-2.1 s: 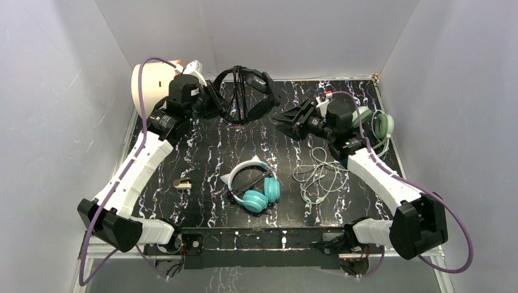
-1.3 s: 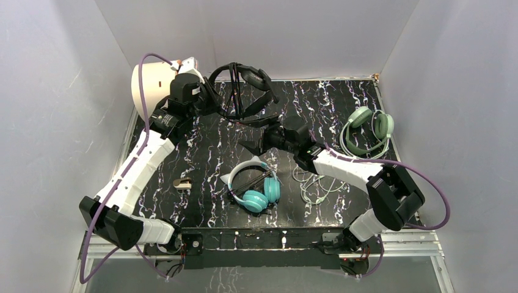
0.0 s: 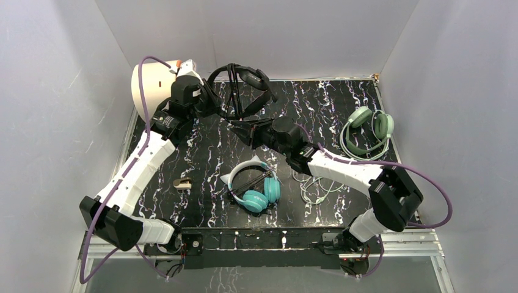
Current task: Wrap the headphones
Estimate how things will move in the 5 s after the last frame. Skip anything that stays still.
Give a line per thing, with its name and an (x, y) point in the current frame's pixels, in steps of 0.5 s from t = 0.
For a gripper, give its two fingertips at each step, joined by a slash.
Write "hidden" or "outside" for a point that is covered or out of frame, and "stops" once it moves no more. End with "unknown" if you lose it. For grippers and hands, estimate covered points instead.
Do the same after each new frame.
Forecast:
black headphones: (241, 92) (241, 95) (252, 101) (251, 97) (251, 102) (248, 99) (245, 97) (241, 95) stops
robot's left gripper: (219, 100)/(221, 99) (221, 102)/(222, 101) (237, 109)/(238, 109) (233, 105)/(234, 105) (231, 112)/(233, 111) (223, 107)/(225, 106) (217, 105)/(219, 104) stops
robot's right gripper: (233, 122)/(232, 127) (239, 128)/(239, 128) (263, 130)/(263, 130) (264, 136)/(264, 136) (265, 139)/(265, 139) (254, 142)/(254, 142) (251, 142)/(251, 142) (264, 141)/(264, 141) (256, 136)/(256, 136) (259, 133)/(259, 147) (251, 124)/(249, 140)

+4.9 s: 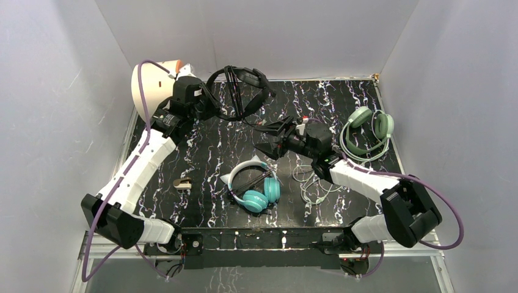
black headphones: (240, 93) (241, 97) (241, 97) (241, 97) (246, 103) (252, 110) (253, 112) (250, 111) (245, 105) (242, 105) (239, 107)
robot's left gripper: (219, 105)/(221, 104) (220, 109)/(221, 108) (220, 108)/(222, 107) (221, 108)/(222, 107) (221, 107)/(222, 107) (238, 114)/(240, 114) (246, 118)/(247, 118) (250, 125)/(251, 124) (256, 121)/(256, 120) stops
robot's right gripper: (255, 128)/(254, 144) (251, 120)/(248, 135) (246, 123)/(244, 129) (246, 125)/(245, 126) (246, 125)/(246, 126) (262, 120)/(262, 120) (260, 120)/(260, 120) (257, 120)/(257, 120) (257, 111)/(257, 111) (255, 107)/(255, 107) (239, 111)/(239, 111)

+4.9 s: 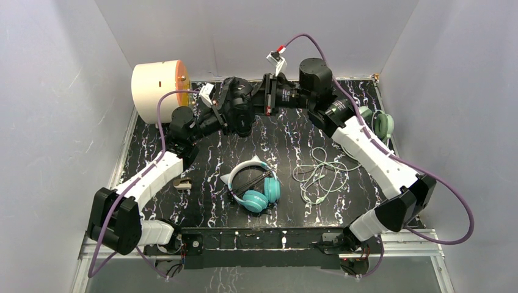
black headphones: (238, 106) (242, 112) (244, 117) (244, 116) (241, 112) (239, 110) (239, 110) (238, 110) (238, 110) (240, 119) (240, 125)
robot's left gripper: (256, 120)/(256, 119) (253, 125)/(254, 124) (254, 127)/(254, 126) (248, 132)/(249, 131) (234, 130)/(236, 128) (231, 132)/(232, 131) (231, 132)/(232, 131) (228, 132)/(229, 131) (229, 131)/(231, 130) (234, 149)/(235, 148) (229, 144)/(230, 143)
robot's right gripper: (238, 110)/(238, 110) (243, 115)/(245, 116) (258, 110)/(267, 112) (266, 114)/(277, 119) (266, 147)/(276, 137) (236, 155)/(243, 134) (228, 149)/(232, 137) (233, 145)/(233, 145) (252, 150)/(252, 150) (253, 143)/(253, 143) (261, 152)/(269, 138)

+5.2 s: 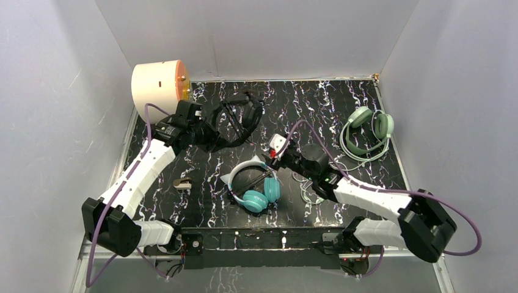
black headphones: (237, 120) (229, 111) (231, 112) (231, 115) (238, 125) (245, 135) stops
robot's left gripper: (229, 144)/(230, 142) (218, 134)/(219, 133) (216, 135)/(217, 133) (216, 137)/(218, 136) (218, 142)/(219, 141) (226, 147)/(227, 146) (231, 153)/(232, 151) (228, 151)/(238, 143) (210, 157)/(229, 145) (219, 135)/(238, 130) (220, 141)/(237, 141)
robot's right gripper: (262, 153)/(271, 138) (253, 149)/(270, 142) (235, 144)/(246, 153) (232, 133)/(240, 144) (232, 130)/(240, 139) (243, 136)/(246, 141) (251, 145)/(254, 148) (255, 139)/(263, 148) (276, 141)/(292, 147) (362, 129)/(382, 138) (376, 146)/(391, 158)

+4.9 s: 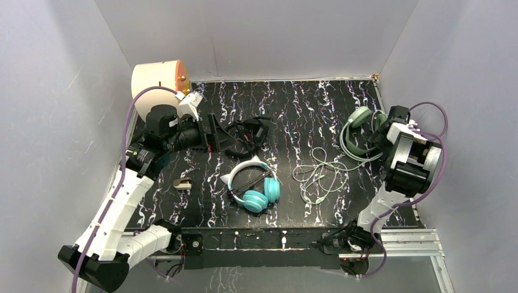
pale green headphones: (367, 133) (348, 124) (337, 99) (324, 107) (311, 118) (300, 129) (301, 132) (294, 132) (272, 121) (246, 107) (225, 95)
robot's left gripper: (220, 141)/(237, 141) (216, 137)/(234, 136) (246, 131)/(262, 142) (310, 156)/(311, 185) (312, 138)/(314, 168) (307, 139)/(311, 168) (307, 146)/(320, 170) (303, 158)/(313, 179) (309, 166)/(310, 167) (289, 144)/(290, 145) (255, 79)/(255, 78)
robot's right gripper: (374, 147)/(386, 157) (369, 139)/(370, 140) (357, 115)/(358, 115) (333, 128)/(334, 128) (330, 136)/(330, 136) (325, 140)/(326, 140) (325, 139)/(326, 139) (321, 142)/(322, 142) (314, 136)/(322, 134) (309, 98)/(335, 93) (290, 124)/(308, 116)

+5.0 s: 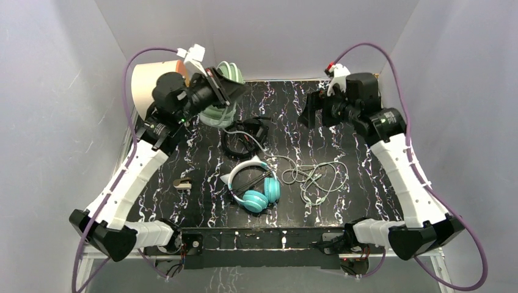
pale green headphones: (222, 95) (260, 105) (291, 116) (286, 110) (288, 118) (288, 124) (285, 125) (273, 121) (263, 111) (257, 75) (254, 46)
robot's left gripper: (250, 88)/(251, 88) (267, 86)/(267, 85) (302, 102)/(301, 102) (294, 104)/(294, 101) (256, 111)/(272, 104) (261, 126)/(281, 119) (275, 127)/(283, 124) (281, 126)/(282, 125) (267, 121)/(269, 120) (245, 96)/(245, 95) (228, 58)/(227, 57)
robot's right gripper: (298, 119)/(319, 114) (285, 118)/(295, 102) (270, 128)/(278, 110) (269, 133)/(269, 133) (274, 148)/(274, 148) (274, 154)/(274, 154) (273, 155)/(273, 155) (274, 155)/(274, 155) (278, 149)/(293, 129) (309, 110)/(334, 101) (320, 118)/(336, 113)

